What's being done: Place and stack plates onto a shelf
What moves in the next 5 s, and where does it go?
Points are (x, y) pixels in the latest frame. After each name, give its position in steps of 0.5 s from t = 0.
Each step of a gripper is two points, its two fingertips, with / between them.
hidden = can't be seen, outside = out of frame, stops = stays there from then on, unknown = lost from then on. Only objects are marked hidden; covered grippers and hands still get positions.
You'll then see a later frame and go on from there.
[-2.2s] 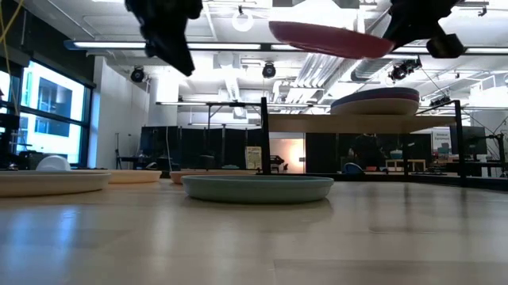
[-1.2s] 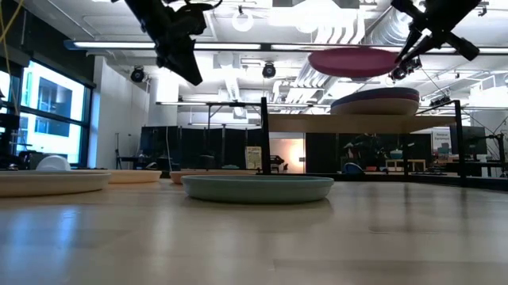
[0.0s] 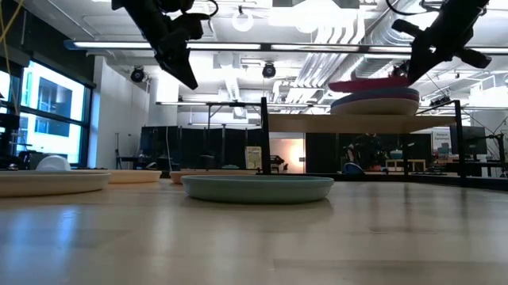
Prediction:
red plate: (370, 85) (371, 87) (373, 90) (375, 93) (374, 93) (373, 94) (373, 95) (372, 95) (372, 95) (375, 95) (378, 95)
robot's right gripper: (409, 82)/(409, 82) (410, 83)/(410, 83) (409, 82)/(414, 85) (406, 79)/(412, 82) (363, 64)/(367, 68) (342, 84)/(346, 88) (335, 67)/(338, 70) (296, 68)/(298, 70) (285, 86)/(287, 88) (288, 90)/(290, 92) (292, 96)/(295, 98)

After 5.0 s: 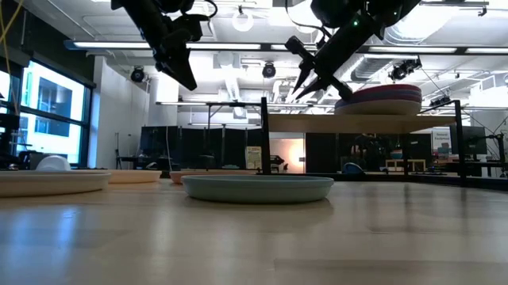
beige plate: (44, 183) (44, 183) (44, 183) (44, 183) (44, 183) (44, 183) (46, 183) (49, 183) (51, 184) (90, 157) (139, 124)
robot's left gripper: (194, 89)/(195, 88) (192, 90)/(194, 89) (164, 101)/(165, 99) (113, 131)/(109, 129) (94, 153)/(86, 152) (110, 153)/(103, 154) (105, 169)/(98, 170) (102, 182)/(93, 184) (95, 185)/(93, 185) (110, 169)/(110, 169) (148, 127)/(148, 127)
robot's right gripper: (292, 96)/(295, 98) (273, 74)/(275, 77) (257, 43)/(258, 46) (257, 41)/(258, 45) (257, 41)/(258, 45) (257, 43)/(258, 47) (259, 47)/(260, 51) (259, 48)/(260, 52) (259, 48)/(260, 52) (262, 36)/(263, 40) (278, 3)/(278, 7)

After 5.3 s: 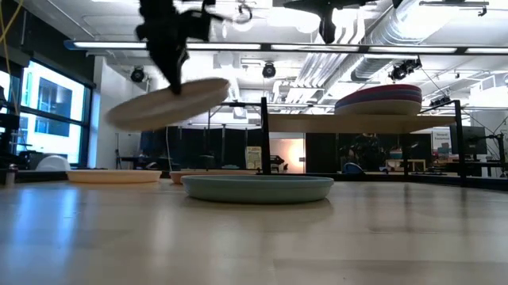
beige plate: (167, 105) (213, 86) (259, 68) (295, 53) (292, 54) (289, 56) (288, 59) (287, 61) (284, 65) (280, 70) (275, 77)
robot's left gripper: (180, 94)/(180, 94) (232, 46)/(232, 46) (259, 34)/(259, 34) (263, 59)/(263, 59) (261, 56)/(261, 56) (260, 58)/(260, 58) (259, 60)/(259, 60) (258, 62)/(258, 62) (255, 64)/(255, 64) (252, 67)/(252, 67) (246, 70)/(246, 70)
robot's right gripper: outside/(284, 4) outside outside outside outside outside outside (305, 4)/(307, 8) (309, 20)/(312, 26) (301, 36)/(304, 42) (302, 60)/(306, 65)

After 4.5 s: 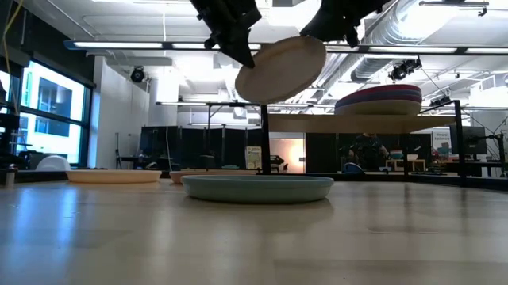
beige plate: (280, 70) (275, 77) (275, 77) (279, 73) (289, 81) (299, 89) (305, 96) (302, 102) (300, 102) (299, 104) (298, 107)
robot's left gripper: (252, 67)/(252, 67) (246, 70)/(246, 70) (246, 71)/(246, 71) (247, 71)/(250, 69) (243, 36)/(247, 33) (238, 30)/(243, 27) (236, 33)/(240, 30) (236, 34)/(240, 31) (235, 35)/(239, 32) (235, 35)/(239, 32) (228, 41)/(232, 39)
robot's right gripper: (301, 36)/(304, 42) (302, 60)/(306, 65) (307, 66)/(307, 66) (310, 69)/(310, 69) (316, 75)/(316, 75) (328, 84)/(329, 84) (336, 92)/(336, 92) (331, 103)/(331, 103) (328, 102)/(329, 103) (317, 91)/(322, 94) (300, 59)/(303, 64)

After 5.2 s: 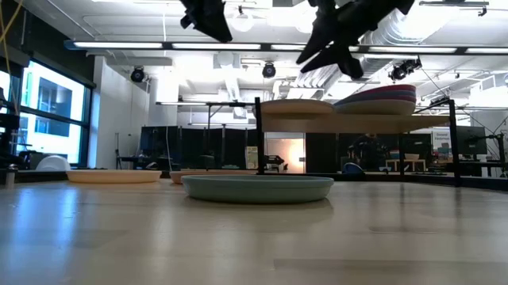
robot's right gripper: (297, 65)/(301, 70) (289, 91)/(293, 95) (294, 98)/(298, 102) (304, 93)/(309, 97) (344, 78)/(349, 80) (391, 88)/(396, 89) (399, 92)/(405, 92) (408, 95)/(414, 95) (373, 83)/(378, 85) (329, 68)/(334, 72) (297, 82)/(301, 86)

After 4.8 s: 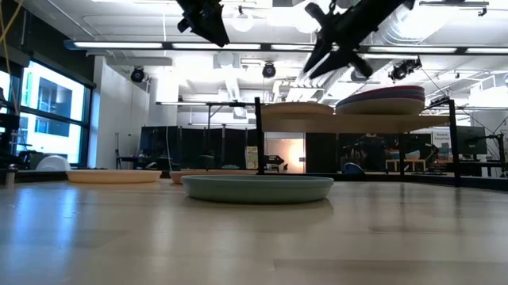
green plate: (257, 189) (257, 189) (257, 189) (257, 189) (257, 189) (257, 189) (257, 189) (257, 189) (257, 189) (259, 172) (260, 155)
robot's left gripper: (224, 46)/(228, 44) (224, 46)/(228, 44) (224, 46)/(228, 44) (224, 46)/(228, 44) (210, 57)/(213, 55) (179, 92)/(181, 91) (159, 108)/(159, 106) (152, 101)/(150, 98) (145, 96)/(142, 93) stops
robot's right gripper: (304, 73)/(309, 77) (293, 90)/(298, 94) (303, 99)/(308, 103) (309, 103)/(315, 106) (302, 82)/(307, 86) (305, 85)/(310, 90) (308, 122)/(314, 127) (316, 156)/(326, 161) (317, 187)/(333, 191) (316, 190)/(326, 193) (322, 189)/(323, 190)

